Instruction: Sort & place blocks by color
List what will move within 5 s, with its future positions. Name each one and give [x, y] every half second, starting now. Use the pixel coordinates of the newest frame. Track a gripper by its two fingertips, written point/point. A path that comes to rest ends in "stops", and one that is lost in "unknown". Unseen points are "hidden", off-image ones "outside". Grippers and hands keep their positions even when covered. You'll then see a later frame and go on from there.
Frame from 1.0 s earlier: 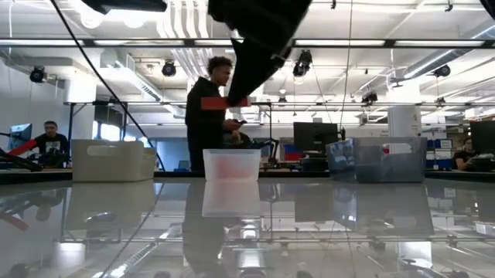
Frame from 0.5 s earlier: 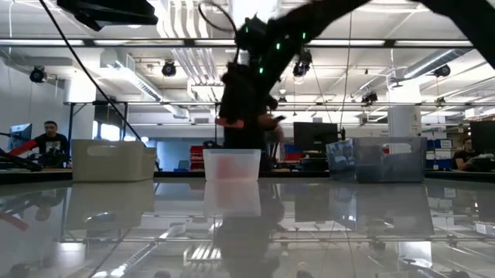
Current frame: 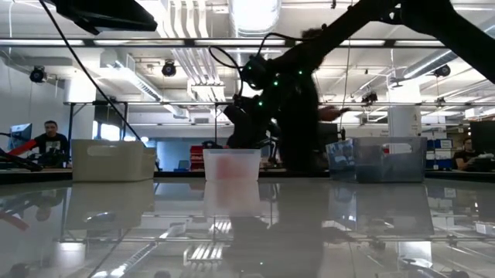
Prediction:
robot's left gripper: [155, 25]/[152, 19] [153, 33]/[152, 26] [157, 40]/[156, 33] [164, 34]/[164, 33] [146, 67]/[146, 67] [126, 92]/[126, 92] [125, 89]/[125, 89] [125, 94]/[125, 94] [125, 104]/[125, 104] [125, 112]/[125, 112] [124, 119]/[124, 118]
robot's right gripper: [236, 143]/[243, 144] [226, 111]/[235, 115] [240, 74]/[243, 80] [294, 51]/[292, 57] [325, 56]/[322, 60] [356, 63]/[352, 68] [375, 56]/[369, 62] [383, 63]/[377, 69] [395, 56]/[383, 63] [393, 76]/[382, 85] [393, 78]/[382, 87]

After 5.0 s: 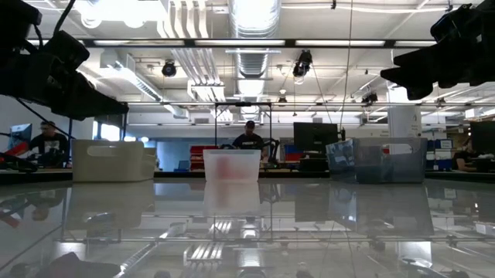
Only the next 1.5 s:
robot's left gripper: [124, 119]/[124, 118] [123, 124]/[123, 124] [122, 130]/[122, 130] [121, 135]/[121, 135]

